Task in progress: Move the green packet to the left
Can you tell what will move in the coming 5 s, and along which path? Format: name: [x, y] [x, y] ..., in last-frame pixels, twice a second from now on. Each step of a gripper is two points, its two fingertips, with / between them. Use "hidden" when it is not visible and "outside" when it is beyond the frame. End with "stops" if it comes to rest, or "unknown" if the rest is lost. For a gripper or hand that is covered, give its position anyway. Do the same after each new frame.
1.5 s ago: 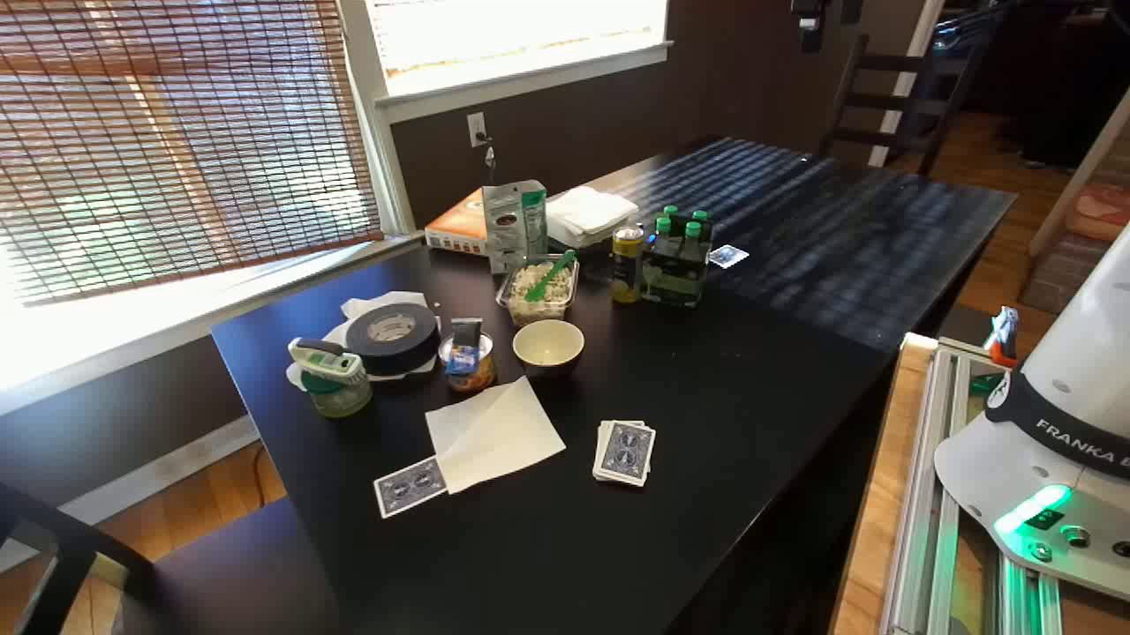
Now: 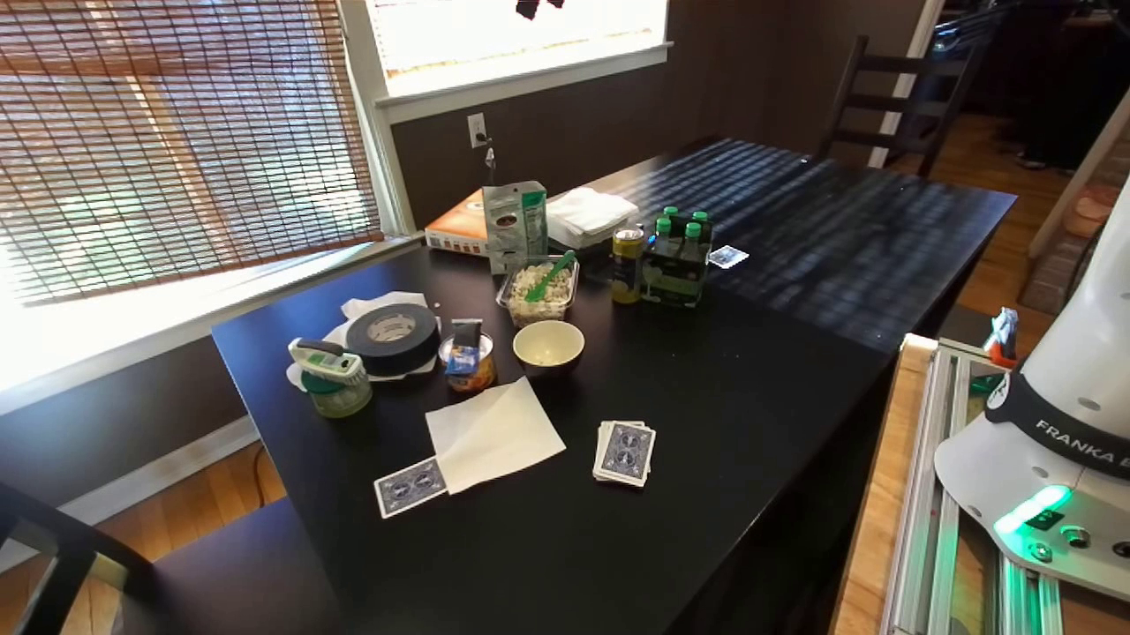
gripper: [553, 4]/[525, 15] outside/[456, 3] outside/[462, 4] [448, 37]/[444, 87] [452, 103]/[459, 147] [452, 103]/[459, 147] [473, 131]/[487, 171] [479, 178]/[493, 211] [477, 176]/[489, 209] [500, 172]/[506, 204] [521, 179]/[523, 210]

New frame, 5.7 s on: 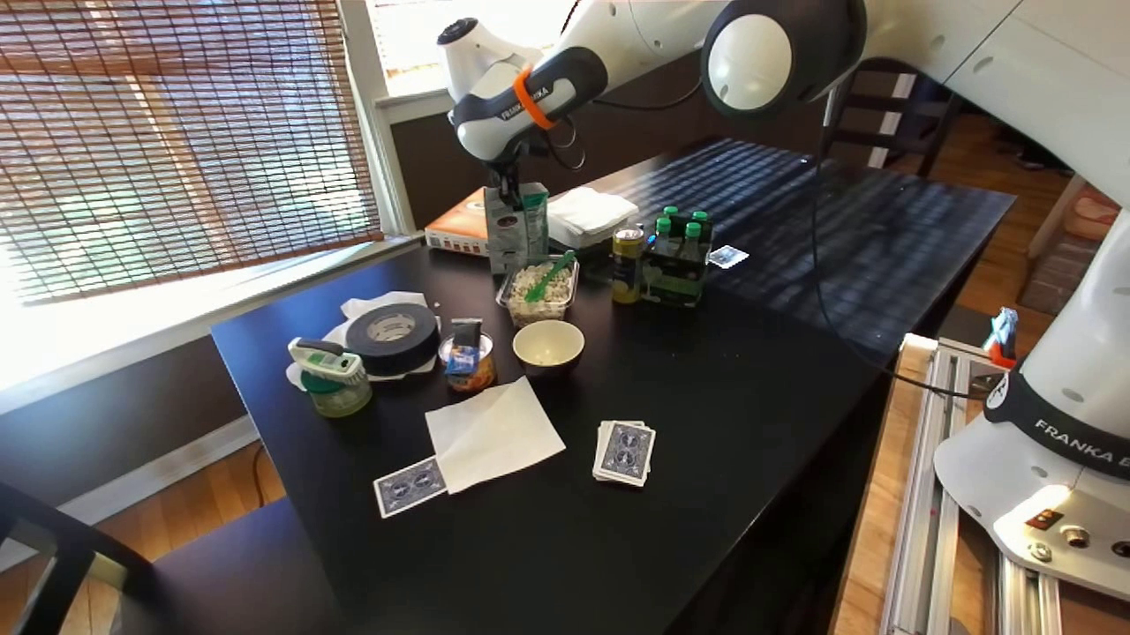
green and white packet: [517, 229] [517, 217] [482, 164] [423, 161] [402, 151] [365, 109] [381, 149] [406, 218] [431, 291] [457, 364] [441, 392]
gripper: [521, 197]/[521, 207] [524, 194]/[524, 195] [490, 140]/[490, 141] [425, 128]/[425, 128] [418, 125]/[418, 126] [378, 73]/[378, 74] [390, 108]/[390, 109] [427, 157]/[428, 159] [485, 232]/[486, 233] [477, 322]/[477, 325] [453, 356]/[453, 358]

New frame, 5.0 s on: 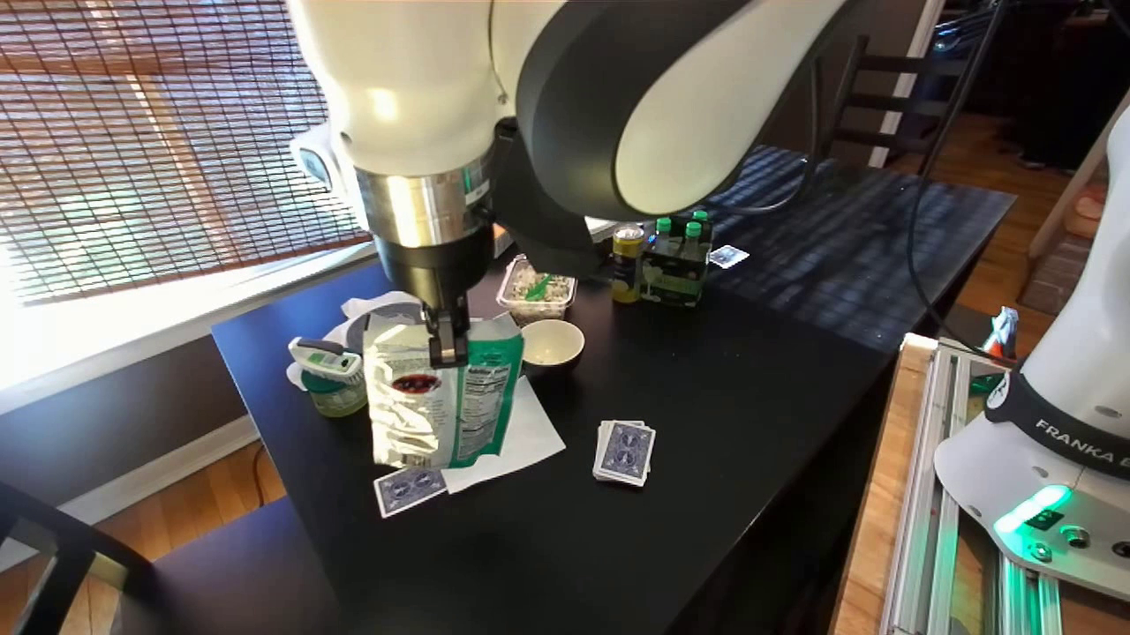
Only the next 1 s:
green and white packet: [441, 392] [443, 449] [461, 471]
gripper: [453, 356]/[453, 358] [452, 412]/[453, 414] [451, 406]/[461, 435]

